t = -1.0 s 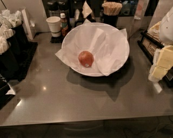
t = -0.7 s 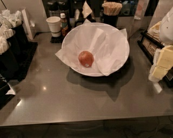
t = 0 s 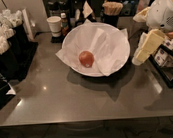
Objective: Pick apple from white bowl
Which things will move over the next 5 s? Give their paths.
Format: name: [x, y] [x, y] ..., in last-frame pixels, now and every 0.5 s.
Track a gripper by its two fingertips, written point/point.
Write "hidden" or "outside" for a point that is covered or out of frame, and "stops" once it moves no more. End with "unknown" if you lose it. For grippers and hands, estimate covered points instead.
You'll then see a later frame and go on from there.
robot gripper: [136, 63]/[134, 19] [120, 52]/[120, 13] [119, 53]/[120, 15] [112, 54]/[113, 19] [108, 52]/[109, 24] [103, 53]/[105, 26] [97, 55]/[98, 28] [91, 57]/[92, 32] [87, 61]/[88, 39] [85, 65]/[88, 45] [84, 67]/[87, 48]

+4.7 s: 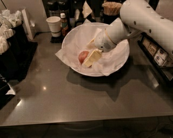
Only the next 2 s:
robot gripper: [84, 66]/[87, 47] [83, 67]/[86, 49] [82, 67]/[85, 51] [83, 67]/[85, 52] [86, 66]/[88, 51]

